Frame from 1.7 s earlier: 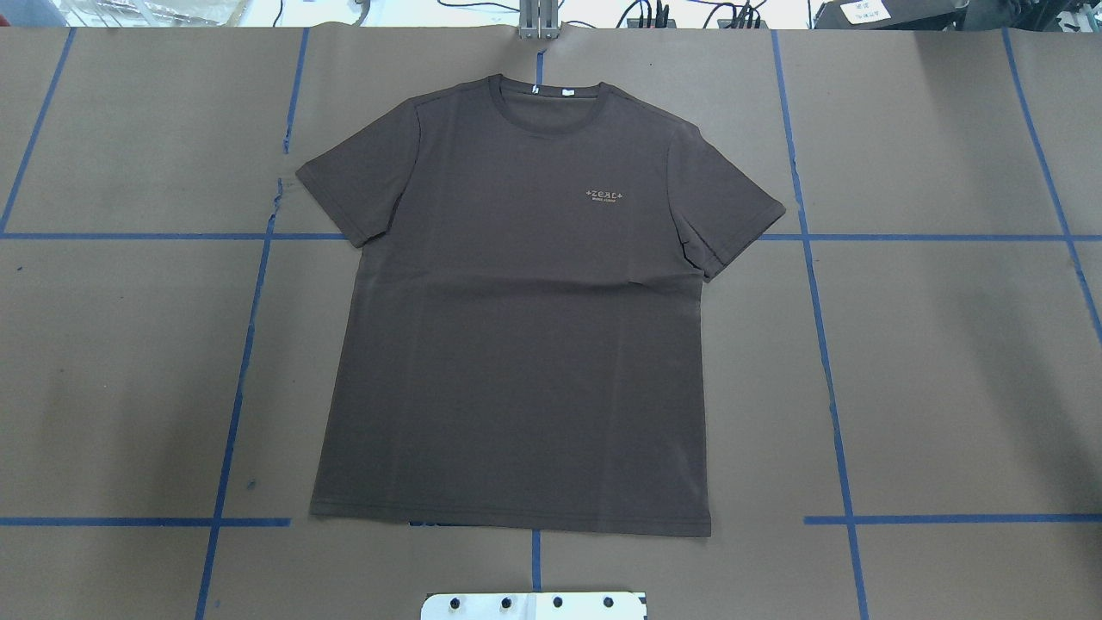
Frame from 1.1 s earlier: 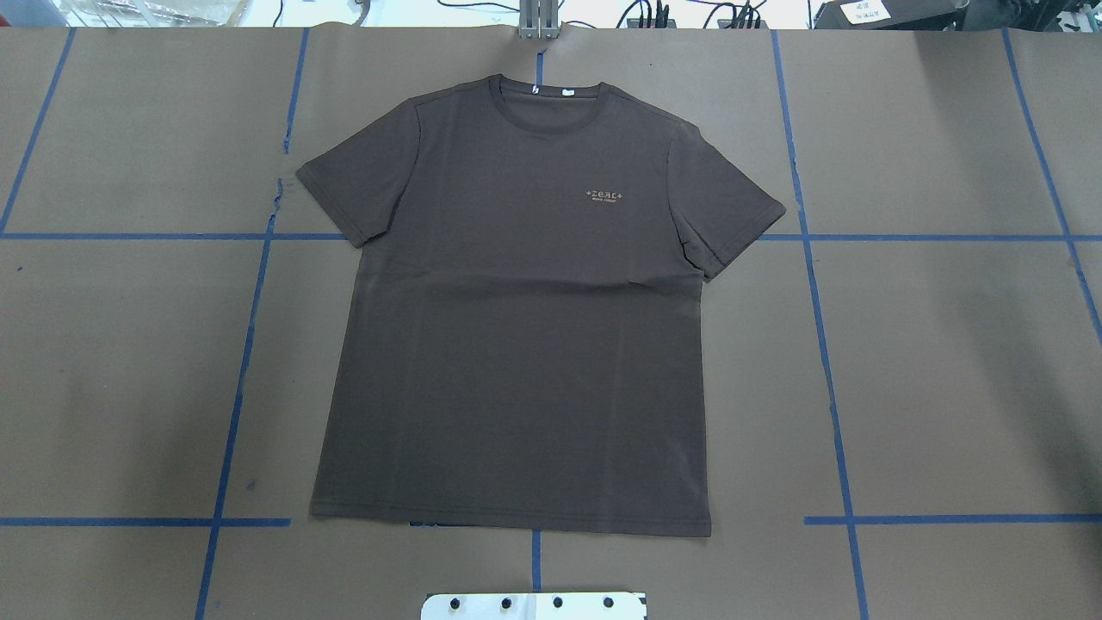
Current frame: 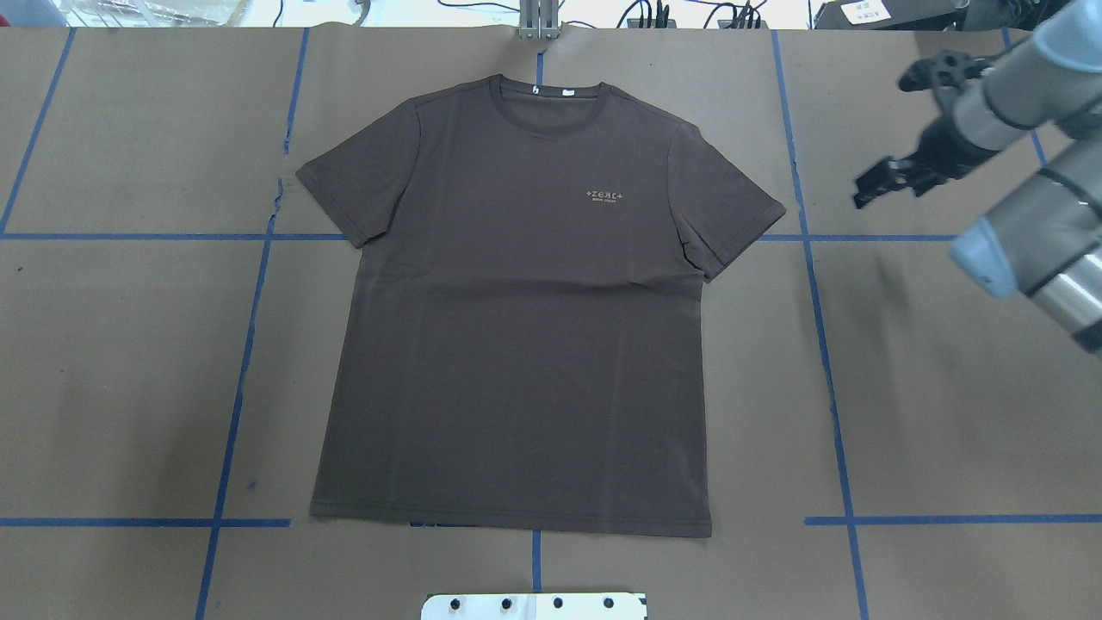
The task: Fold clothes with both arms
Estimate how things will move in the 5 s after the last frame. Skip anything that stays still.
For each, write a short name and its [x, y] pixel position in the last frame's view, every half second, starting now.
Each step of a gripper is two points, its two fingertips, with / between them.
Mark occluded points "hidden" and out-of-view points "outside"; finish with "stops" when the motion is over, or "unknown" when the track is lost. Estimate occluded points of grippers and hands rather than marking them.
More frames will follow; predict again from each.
robot's right gripper: [857, 205]/[912, 194] [770, 189]/[820, 198] [760, 197]/[804, 207] [759, 206]/[794, 214] [759, 207]/[783, 212] [753, 205]/[755, 205] [675, 172]/[676, 172] [607, 168]/[610, 169] [553, 124]/[596, 137] outside outside

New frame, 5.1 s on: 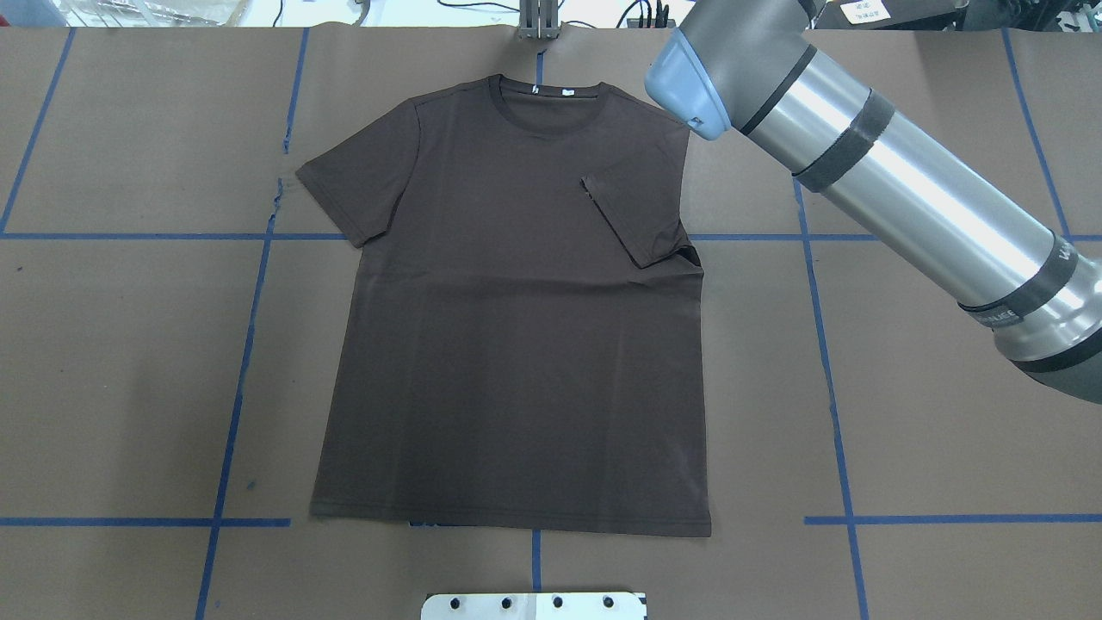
robot's left gripper: outside outside/[17, 161] [143, 123]/[194, 128] [257, 140]/[308, 139] [283, 159]/[326, 158] [292, 174]/[327, 174] [292, 176]/[326, 175] [301, 176]/[318, 176] [322, 166]/[323, 166] [416, 169]/[417, 168] [442, 166]/[443, 166]
robot's right gripper: outside outside [581, 22]/[648, 53] [584, 58]/[650, 87] [588, 65]/[655, 94] [599, 70]/[665, 98] [658, 68]/[721, 96] [669, 72]/[732, 101] [672, 73]/[734, 102] [681, 74]/[742, 103] [681, 73]/[743, 102]

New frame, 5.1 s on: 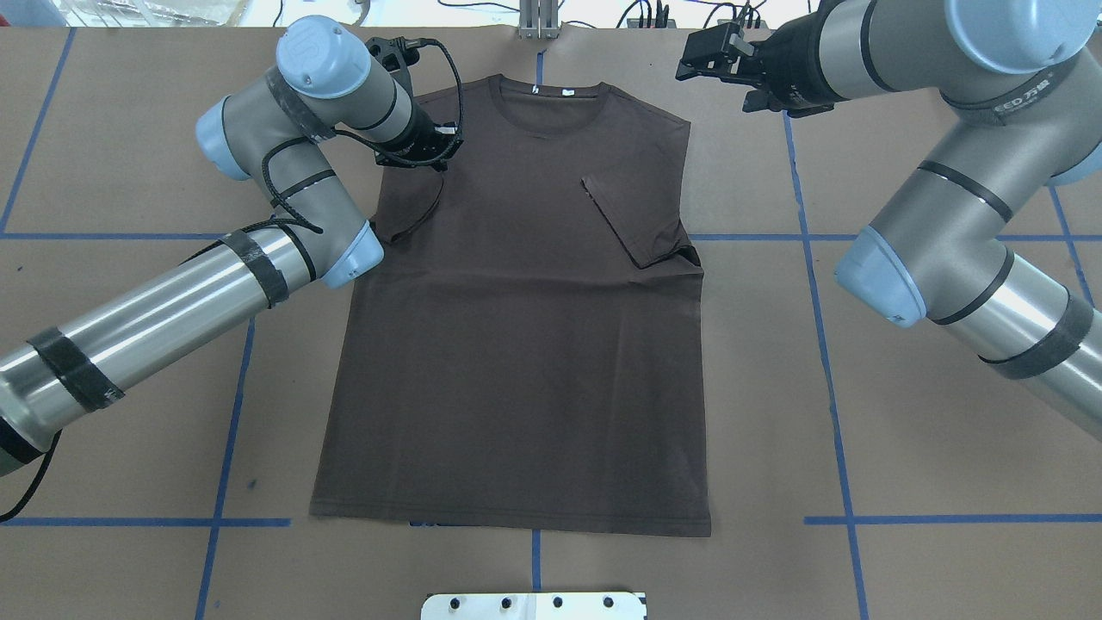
robot's left gripper: [442, 165]/[444, 165] [441, 169]/[455, 165] [409, 232]/[450, 219] [393, 259]/[433, 245] [388, 261]/[429, 247] [384, 262]/[426, 248] [380, 264]/[425, 249] [378, 264]/[424, 249] [373, 265]/[426, 245] [297, 360]/[352, 338] [280, 457]/[337, 435]
robot's right gripper: [681, 73]/[743, 102] [682, 92]/[742, 124] [683, 281]/[742, 315] [670, 442]/[731, 480] [683, 515]/[737, 555] [688, 523]/[735, 557] [692, 514]/[734, 545] [701, 521]/[710, 527] [693, 516]/[694, 517] [696, 493]/[697, 494] [701, 488]/[703, 489]

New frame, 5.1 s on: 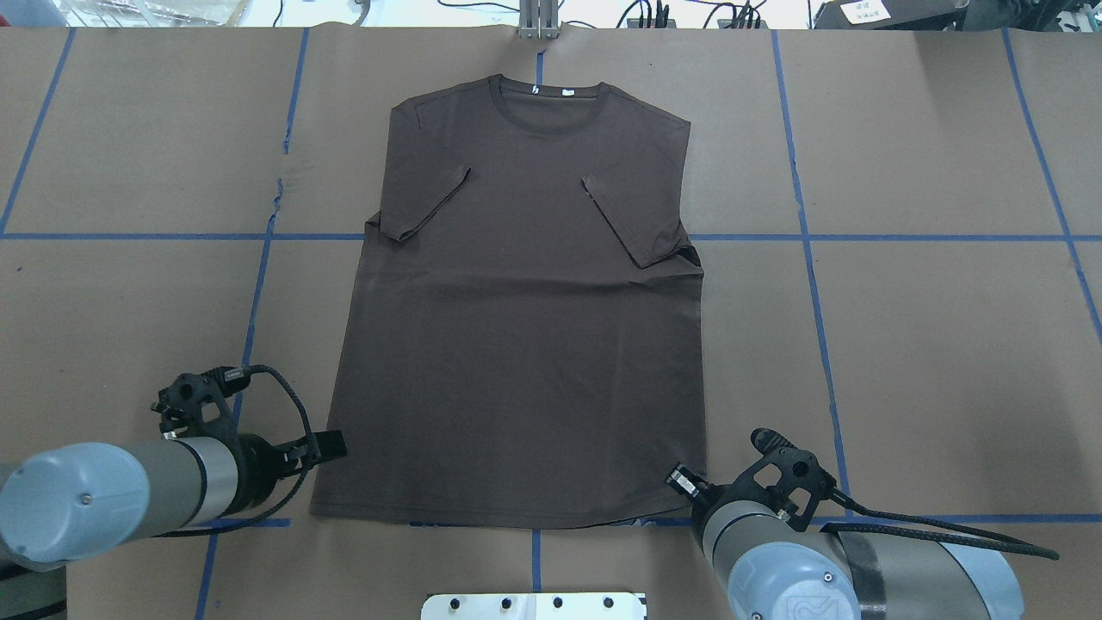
dark brown T-shirt: [523, 313] [523, 312] [523, 312] [523, 312] [523, 312] [523, 312] [525, 321] [525, 349] [521, 353] [520, 315] [519, 278]
robot's left gripper: [285, 468]/[343, 446] [301, 497]/[354, 478] [307, 502]/[349, 487] [312, 503]/[343, 492] [310, 503]/[338, 494] [320, 501]/[324, 500] [335, 521]/[336, 521] [336, 561]/[337, 560] [337, 528]/[338, 527] [338, 330]/[339, 330] [349, 226]/[349, 226]
robot's right gripper: [701, 488]/[703, 489] [709, 486]/[711, 488] [712, 486]/[713, 487] [711, 486]/[712, 487] [710, 486]/[711, 487] [710, 485]/[712, 486] [718, 493]/[720, 494] [739, 531]/[740, 533] [727, 454]/[729, 455] [691, 302]/[693, 303] [669, 212]/[671, 213]

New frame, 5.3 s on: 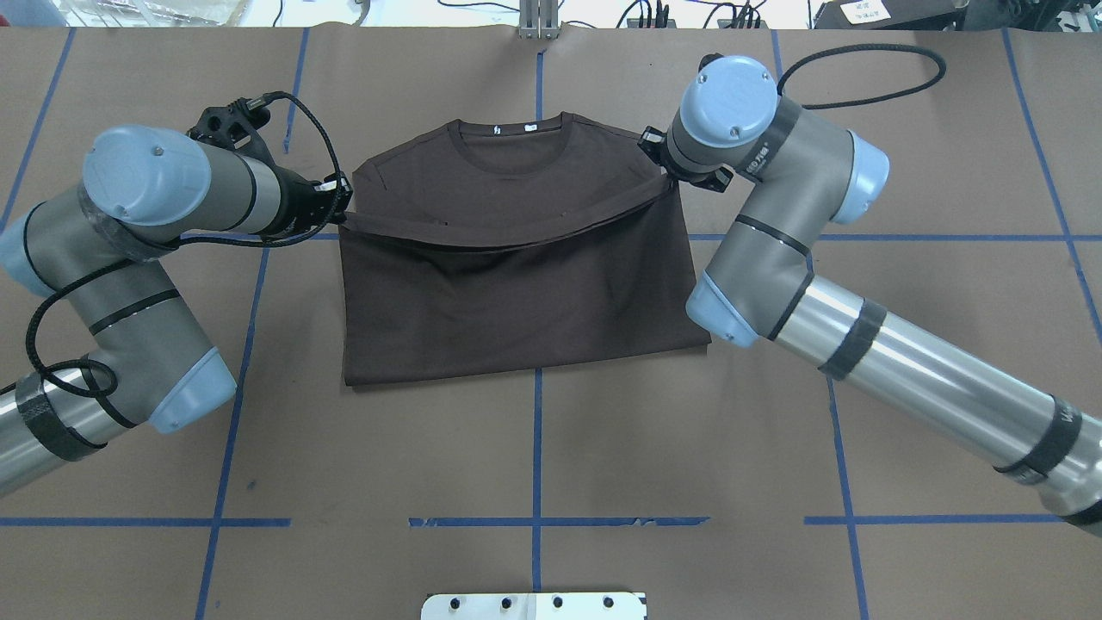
robot's left gripper: [340, 216]/[341, 216] [326, 215]/[327, 215] [323, 206]/[324, 206] [328, 195]/[329, 195] [318, 177]/[319, 177] [318, 173]/[319, 173] [318, 173]/[324, 171] [322, 170]/[334, 165] stops
robot's right gripper: [675, 177]/[676, 177] [672, 163]/[673, 164] [673, 155]/[674, 156] [671, 152]/[672, 153] [674, 145]/[675, 145] [675, 144]/[677, 145] [655, 132]/[676, 142] [646, 163]/[676, 179] [664, 239]/[696, 262] [672, 273]/[704, 296] [671, 286]/[702, 307]

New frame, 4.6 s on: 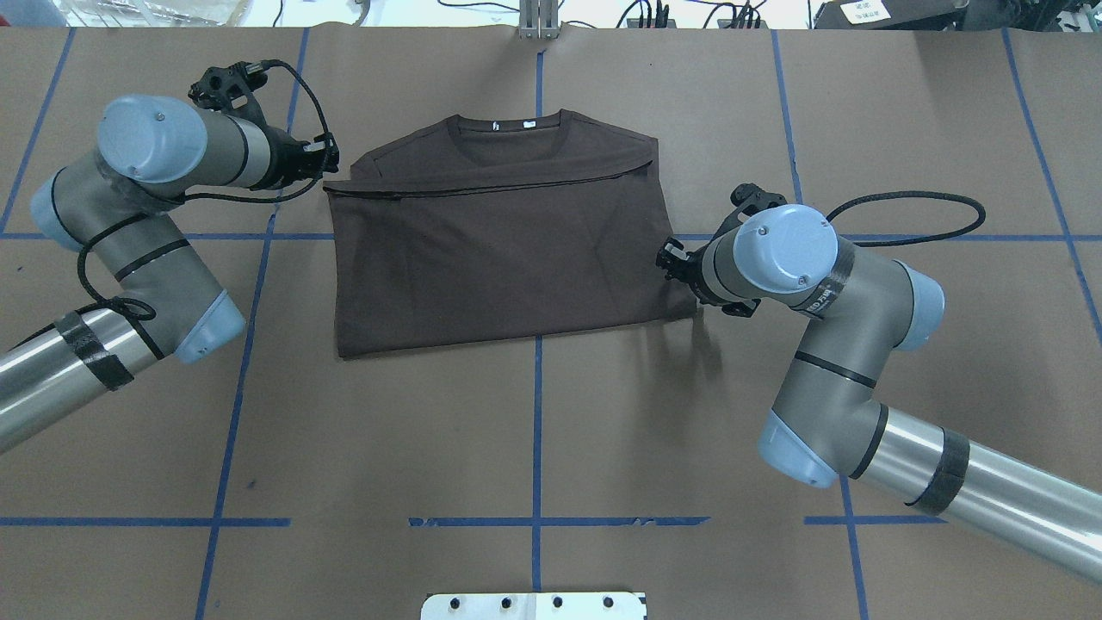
dark brown T-shirt: [510, 241] [510, 241] [510, 241] [514, 255] [579, 356] [628, 456] stops
robot's left gripper: [321, 172]/[335, 166] [321, 170]/[335, 164] [321, 170]/[335, 164] [321, 169]/[336, 164] [327, 167]/[344, 159] [359, 165]/[377, 158] [373, 228]/[407, 206] [387, 345]/[435, 309] [412, 417]/[458, 389] [409, 433]/[446, 411] [410, 435]/[444, 415]
robot's right gripper: [672, 275]/[704, 298] [671, 288]/[701, 308] [682, 301]/[683, 301] [683, 313]/[684, 314] [724, 528]/[726, 529] outside [704, 487]/[780, 530] [697, 359]/[765, 408] [687, 325]/[753, 372] [676, 298]/[739, 345] [672, 289]/[734, 337]

